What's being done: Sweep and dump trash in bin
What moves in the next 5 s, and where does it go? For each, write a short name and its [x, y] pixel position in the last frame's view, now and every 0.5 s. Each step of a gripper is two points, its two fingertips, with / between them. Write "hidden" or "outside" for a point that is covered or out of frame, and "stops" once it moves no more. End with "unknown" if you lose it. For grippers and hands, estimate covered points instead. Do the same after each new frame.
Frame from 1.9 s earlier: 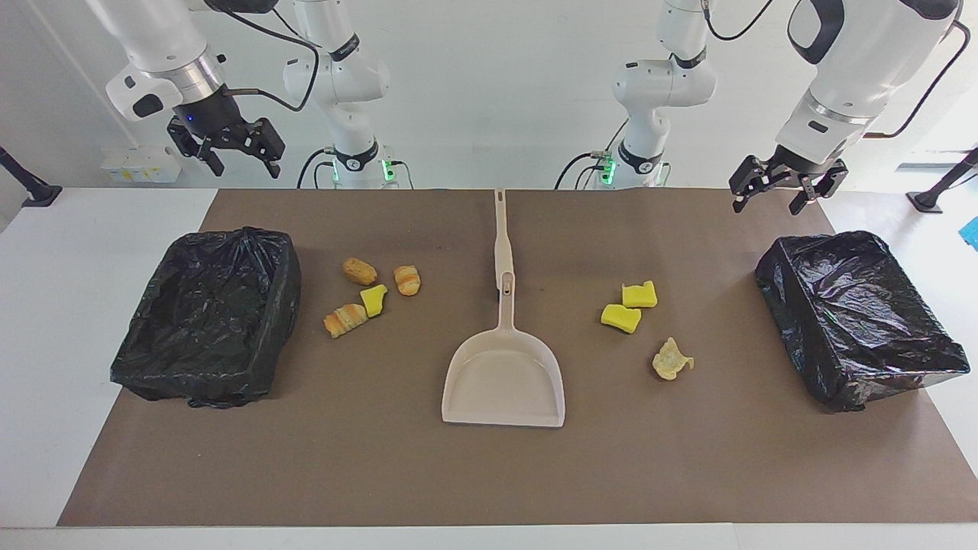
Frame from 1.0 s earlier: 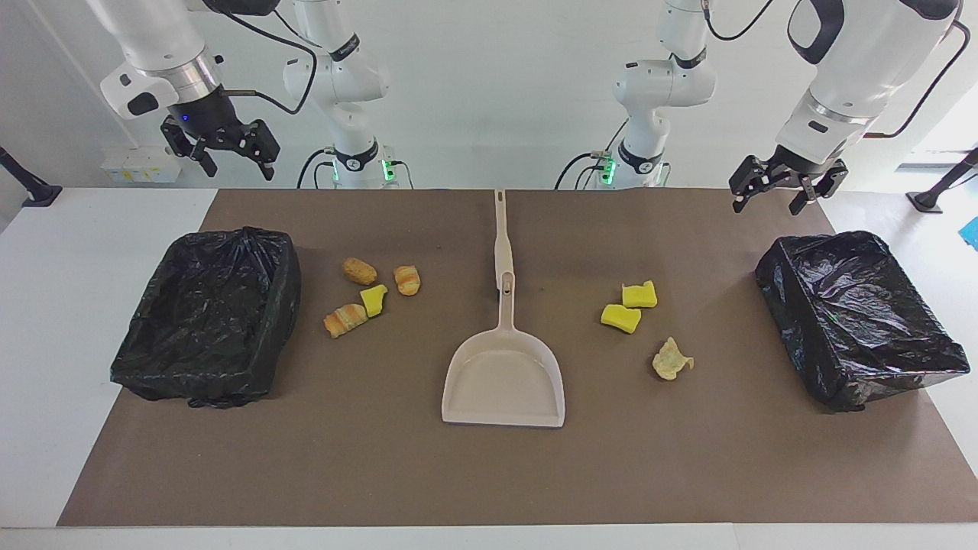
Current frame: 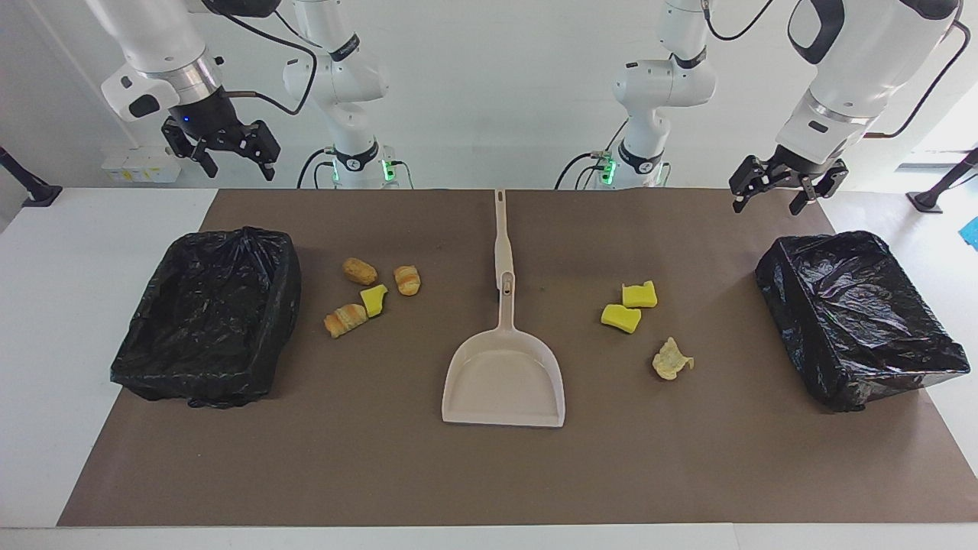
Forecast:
robot's left gripper: [740, 209]/[793, 210] [739, 207]/[792, 209] [716, 205]/[770, 210] [640, 211]/[690, 221] [564, 221]/[607, 231] [495, 222]/[532, 231] [476, 214]/[511, 222] [481, 219]/[509, 224] [486, 222]/[505, 225] stops
robot's right gripper: [216, 174]/[268, 177] [216, 174]/[269, 177] [217, 174]/[270, 177] [220, 172]/[272, 175] [223, 173]/[275, 175] [248, 196]/[301, 196] [277, 209]/[330, 210] [328, 233]/[378, 234] [407, 265]/[454, 272] [442, 279]/[488, 283] [477, 288]/[519, 291]

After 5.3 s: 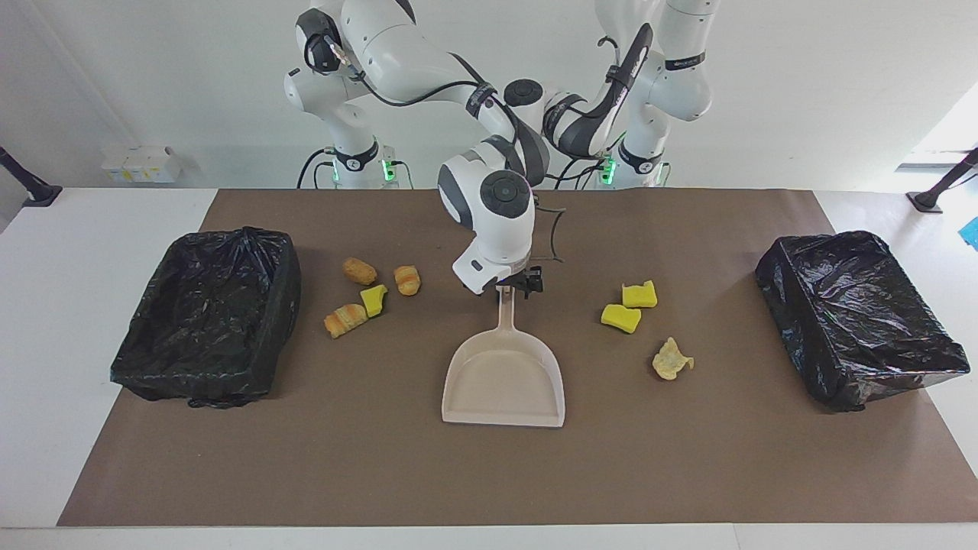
beige dustpan: [504, 371] [504, 371] [504, 371] [513, 364] [508, 330] [494, 300] [510, 296] [520, 293] stops
beige hand brush: hidden hidden [567, 251] [594, 261] [648, 286] [694, 323] [703, 344] [681, 334] [662, 320] [667, 307] [664, 294]
pale torn bread scrap: [671, 361] [671, 361] [671, 361] [671, 361] [671, 361] [671, 361] [669, 360] [651, 347] [633, 333] stops
robot's left gripper: [498, 227]/[508, 228] [507, 221]/[517, 221] [536, 215]/[546, 215] [580, 228]/[591, 227] [634, 247]/[645, 246] [685, 281]/[697, 282] [710, 313]/[722, 316] [694, 302]/[706, 307] [670, 284]/[681, 288] [664, 274]/[676, 276] [663, 255]/[674, 256]
robot's right gripper: [481, 293]/[524, 296] [485, 299]/[525, 301] [500, 302]/[515, 303] [499, 301]/[513, 301] [455, 270]/[468, 263] [422, 263]/[430, 252] [448, 265]/[453, 254] [456, 269]/[461, 258] stops

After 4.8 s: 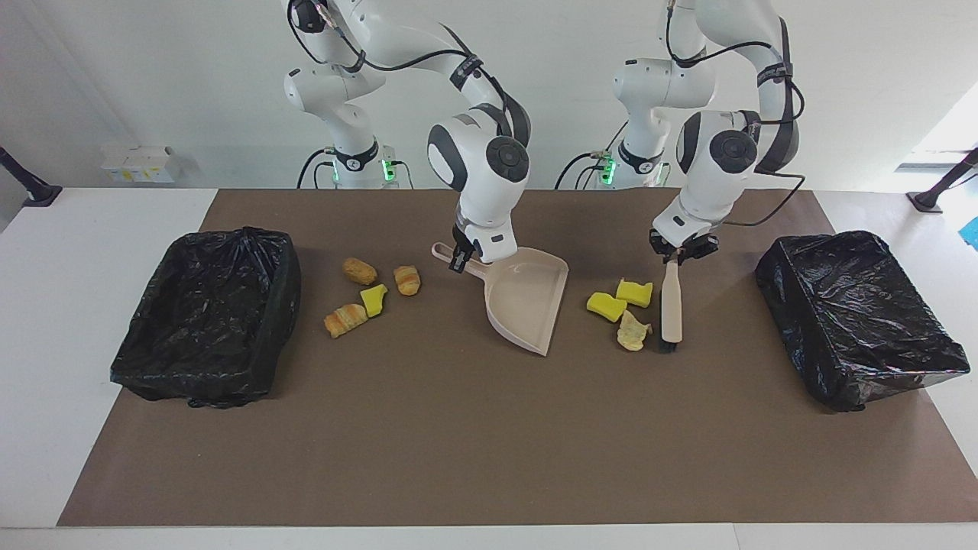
beige dustpan: [520, 293] [520, 293] [518, 295] [518, 295] [518, 295] [518, 296] [517, 296] [516, 296] [515, 297] [485, 300] [375, 298]
beige hand brush: [671, 299] [657, 288] [608, 280] [553, 266] [572, 279] [610, 312] [583, 311] [547, 291] [578, 305] [605, 313] [585, 290]
notched yellow sponge piece: [634, 292] [631, 292] [582, 287] [525, 279] [538, 285] [559, 291] [547, 281] [528, 273] [528, 276] [502, 280] [400, 273]
yellow and green sponge piece: [607, 307] [604, 307] [561, 310] [520, 313] [509, 313] [509, 313] [505, 312] [498, 309] [500, 313] [466, 316] [351, 314]
pale torn bread scrap: [633, 332] [633, 332] [598, 336] [593, 335] [593, 335] [593, 335] [556, 321] [520, 301] [528, 313] [497, 319] [385, 315]
robot's left gripper: [666, 262]/[678, 263] [650, 252]/[661, 253] [605, 250]/[615, 252] [549, 234]/[559, 237] [560, 238]/[571, 240] [619, 277]/[630, 279] [589, 283]/[600, 286] [546, 254]/[556, 257] [580, 272]/[591, 274] [610, 282]/[622, 283] [598, 267]/[609, 268]
robot's right gripper: [455, 270]/[460, 259] [454, 270]/[459, 259] [454, 270]/[459, 259] [453, 270]/[458, 259] [453, 270]/[458, 259] [453, 273]/[458, 262] [453, 273]/[458, 262] [452, 273]/[457, 262] [452, 273]/[457, 262] [429, 272]/[437, 261] [329, 267]/[339, 255]

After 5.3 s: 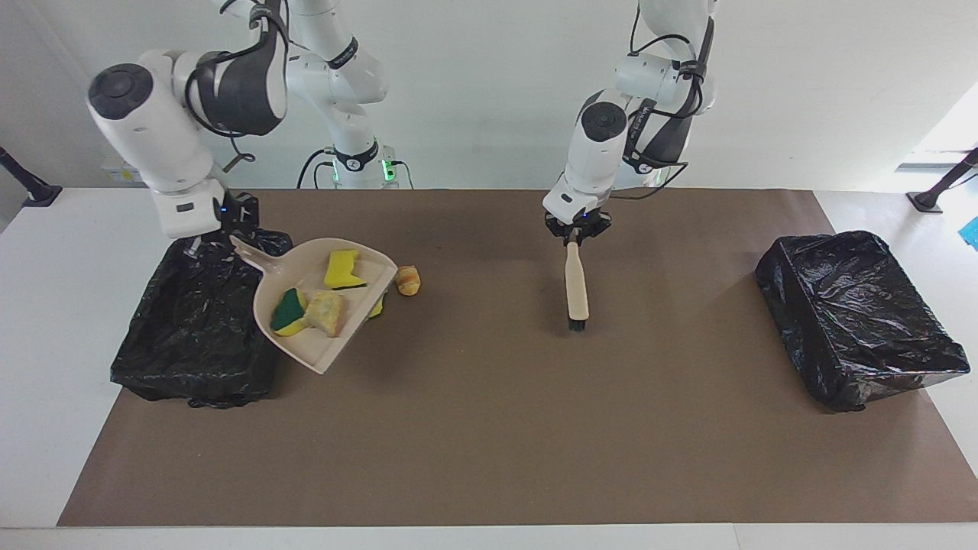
beige dustpan: [315, 296] [207, 281] [149, 277] [140, 277] [135, 277] [131, 277] [131, 265] [131, 249] [204, 229] [304, 273] [391, 313]
beige hand brush: [575, 278] [551, 249] [538, 239] [528, 232] stops
notched yellow sponge piece: [344, 269] [237, 257] [178, 253] [169, 253] [165, 256] [184, 269] [190, 282] [190, 293] stops
yellow and green sponge piece: [289, 313] [180, 297] [126, 294] [127, 296] [137, 301] [146, 308] [168, 315] [195, 321] stops
pale torn bread scrap: [324, 313] [217, 297] [168, 294] [190, 304] [222, 308] [229, 309] stops
robot's left gripper: [566, 246]/[577, 246] [538, 212]/[548, 212] [529, 206]/[539, 206] [521, 206]/[554, 207] [537, 221]/[573, 221] [593, 244]/[634, 248] [672, 233]/[717, 242] [736, 210]/[788, 216] [744, 201]/[798, 206] stops
robot's right gripper: [244, 261]/[255, 249] [116, 237]/[129, 226] [52, 242]/[65, 230] [35, 245]/[45, 231] [29, 248]/[38, 233] [36, 255]/[43, 239] [39, 243]/[45, 226] [35, 211]/[43, 194] [108, 176]/[121, 164] [246, 203]/[262, 196] [374, 241]/[390, 239]

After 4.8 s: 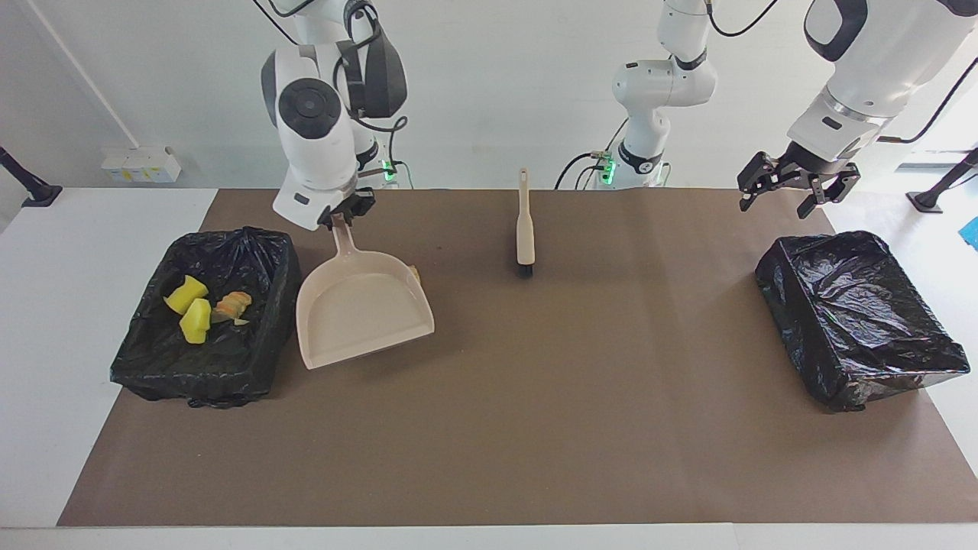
beige dustpan: [361, 301] [440, 330] [511, 353] [528, 360] [532, 362] stops
beige hand brush: [526, 231] hidden hidden hidden hidden [526, 231] [526, 231] [526, 231] [526, 231] [519, 229] [477, 224]
robot's left gripper: [747, 207]/[801, 213] [745, 208]/[798, 213] [744, 208]/[797, 214] [740, 207]/[793, 213] [737, 205]/[790, 212] [692, 243]/[744, 252] [599, 297]/[648, 304] [530, 306]/[574, 312] [513, 303]/[554, 307] [510, 299]/[546, 302] [521, 299]/[535, 300]
robot's right gripper: [332, 227]/[348, 223] [436, 257]/[452, 258] [516, 283]/[530, 285] [526, 293]/[540, 294] [512, 283]/[553, 283] [502, 205]/[545, 206] [502, 178]/[540, 177] [504, 191]/[539, 191] [512, 191]/[537, 191] [518, 194]/[527, 194] [483, 181]/[493, 182]

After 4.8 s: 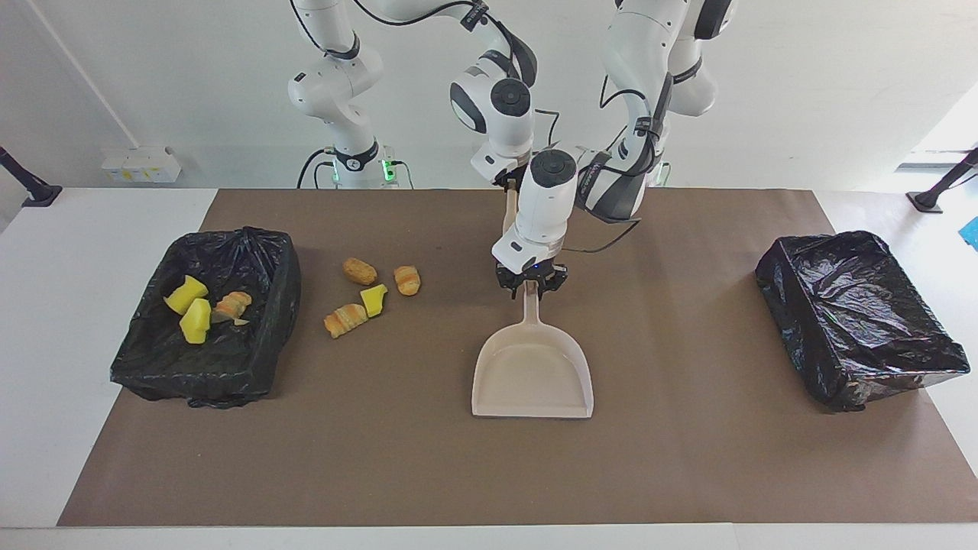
beige dustpan: [532, 362] [542, 371] [554, 383] [555, 351] [554, 319] [550, 296] [540, 286] [528, 284] [524, 282] stops
beige hand brush: [512, 228] [440, 220] [357, 261] [370, 275] [403, 275] [408, 262] [367, 252] [340, 246] [367, 252] [412, 257] [443, 257]
brown oval bread roll: [359, 270] [359, 270] [359, 270] [360, 269] [361, 269] [361, 269] [358, 267] [353, 263] [377, 270] [423, 277] [458, 278]
small striped bread piece: [406, 280] [406, 280] [406, 280] [409, 279] [426, 272] [442, 266] [442, 266] [442, 266] [442, 266] [450, 262] [462, 258]
long striped croissant: [345, 319] [345, 319] [345, 319] [353, 315] [389, 309] [425, 303] [426, 302] [426, 302] [426, 302] [443, 302] [462, 302]
small yellow sponge wedge: [373, 299] [373, 299] [373, 299] [389, 297] [426, 291] [457, 286] [457, 286] [457, 286] [457, 286] [470, 283] [487, 281]
robot's left gripper: [513, 298]/[538, 299] [534, 303]/[548, 304] [580, 314]/[593, 320] [612, 304]/[622, 315] [627, 290]/[631, 302] [614, 272]/[617, 283] [601, 264]/[604, 275] [591, 263]/[595, 274] [585, 261]/[588, 272] stops
robot's right gripper: [508, 190]/[518, 190] [439, 174]/[450, 175] [352, 209]/[363, 210] [343, 238]/[355, 238] [406, 226]/[417, 225] [399, 216]/[410, 215] [356, 196]/[367, 196] [337, 200]/[348, 202] [365, 207]/[375, 208] [406, 216]/[416, 216] [459, 211]/[469, 209]

